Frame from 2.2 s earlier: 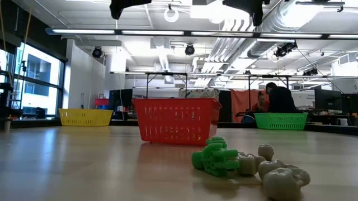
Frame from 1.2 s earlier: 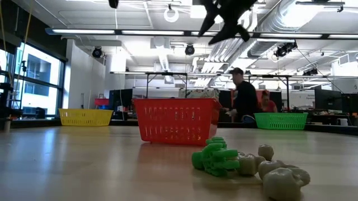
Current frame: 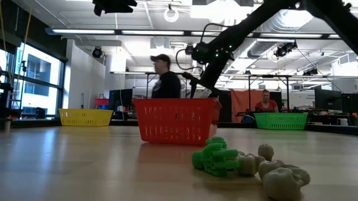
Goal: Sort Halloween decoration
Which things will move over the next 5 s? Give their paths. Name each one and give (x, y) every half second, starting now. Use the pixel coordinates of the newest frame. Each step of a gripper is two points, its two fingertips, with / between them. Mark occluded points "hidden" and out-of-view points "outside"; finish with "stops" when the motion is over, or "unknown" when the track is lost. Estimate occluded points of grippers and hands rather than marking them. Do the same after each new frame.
green toy skeleton hand: hidden hidden hidden hidden hidden hidden hidden hidden hidden (204, 92) (201, 77)
robot's left gripper: (133, 11)/(137, 6) (123, 15)/(127, 11) (122, 15)/(125, 10) (122, 15)/(125, 10) (122, 15)/(125, 10) (115, 9)/(119, 5) (114, 11)/(118, 6) (114, 11)/(118, 6) (114, 11)/(118, 6) (114, 11)/(118, 6) (116, 6)/(120, 0)
robot's right gripper: (189, 104)/(199, 109) (187, 118)/(197, 120) (188, 121)/(199, 123) (186, 125)/(197, 128) (192, 127)/(193, 128) (196, 121)/(196, 121) (196, 110)/(196, 110) (196, 103)/(196, 103) (194, 101)/(194, 101) (204, 92)/(204, 92) (197, 75)/(197, 75)

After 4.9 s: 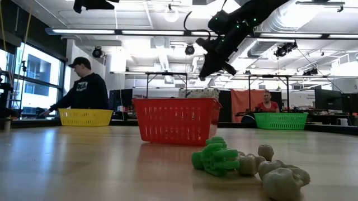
green toy skeleton hand: (202, 78) (197, 70) (219, 68) (249, 76) (255, 77) (256, 77) (233, 56) (186, 16) (166, 15) (162, 17) (158, 21)
robot's left gripper: (115, 8)/(120, 2) (116, 6)/outside (122, 10)/(126, 4) (125, 7)/outside (125, 5)/outside (125, 5)/outside (134, 16)/(137, 10) (164, 19)/(165, 10) (165, 23)/(167, 15) (166, 23)/(167, 16) (164, 26)/(166, 21)
robot's right gripper: (199, 77)/(199, 77) (196, 69)/(196, 69) (217, 68)/(217, 68) (252, 79)/(252, 79) (253, 76)/(253, 76) (254, 77)/(254, 77) (229, 53)/(229, 53) (185, 13)/(185, 13) (166, 11)/(166, 11) (161, 14)/(161, 14) (161, 13)/(161, 13)

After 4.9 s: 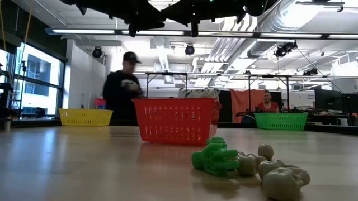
green toy skeleton hand: (162, 17) (143, 36) (122, 58) (100, 83) hidden hidden hidden hidden hidden hidden hidden
robot's left gripper: (165, 26)/(166, 20) (160, 35)/(160, 34) (115, 62)/(115, 62) (95, 94)/(95, 95) (89, 116)/(90, 116) (88, 117)/(91, 117) (89, 105)/(98, 106) (128, 35)/(133, 28) outside outside (143, 4)/outside
robot's right gripper: (161, 13)/(161, 13) (164, 13)/(165, 18) (191, 30)/(196, 38) (194, 35)/(199, 42) (196, 41)/(202, 48) (197, 41)/(202, 49) (195, 39)/(201, 47) (189, 19)/(192, 29) outside/(185, 8) outside/(183, 4) outside

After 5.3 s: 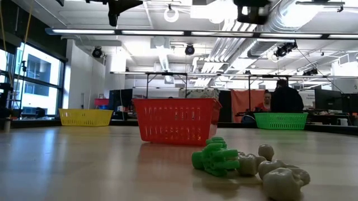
green toy skeleton hand: (216, 149) (216, 149) (217, 149) (221, 149) (225, 149) (228, 149) hidden hidden hidden hidden hidden
robot's left gripper: (143, 2)/outside (143, 3)/outside (143, 2)/outside (143, 3)/outside (143, 3)/outside (143, 3)/outside (143, 3)/outside (143, 2)/outside outside outside outside
robot's right gripper: outside (199, 37)/(234, 65) (195, 134)/(242, 139) (199, 146)/(226, 147) (207, 146)/(221, 147) (223, 128)/(224, 128) outside outside outside outside outside

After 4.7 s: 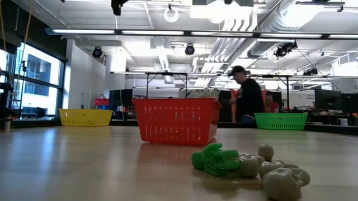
robot's left gripper: outside outside outside outside outside outside (153, 8)/(153, 7) (119, 20)/(119, 19) (117, 51)/(117, 51) (94, 105)/(95, 105) (91, 119)/(92, 119)
robot's right gripper: outside outside outside outside outside outside outside outside outside/(231, 6) (224, 13)/(229, 21) (220, 36)/(225, 42)

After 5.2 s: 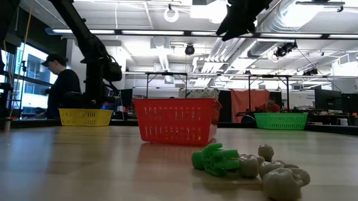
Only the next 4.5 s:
robot's left gripper: (92, 119)/(94, 120) (93, 114)/(101, 115) (117, 71)/(124, 68) (149, 33)/(151, 25) (153, 26)/(152, 18) (153, 27)/(153, 19) (154, 13)/(153, 4) (154, 6)/outside (153, 2)/outside (153, 2)/outside
robot's right gripper: (217, 35)/(222, 41) (215, 34)/(221, 39) (210, 26)/(215, 33) (205, 8)/(206, 19) (204, 2)/(205, 15) (206, 6)/(206, 18) (188, 37)/(193, 48) (184, 97)/(184, 98) (185, 120)/(183, 120) (180, 121)/(180, 120)

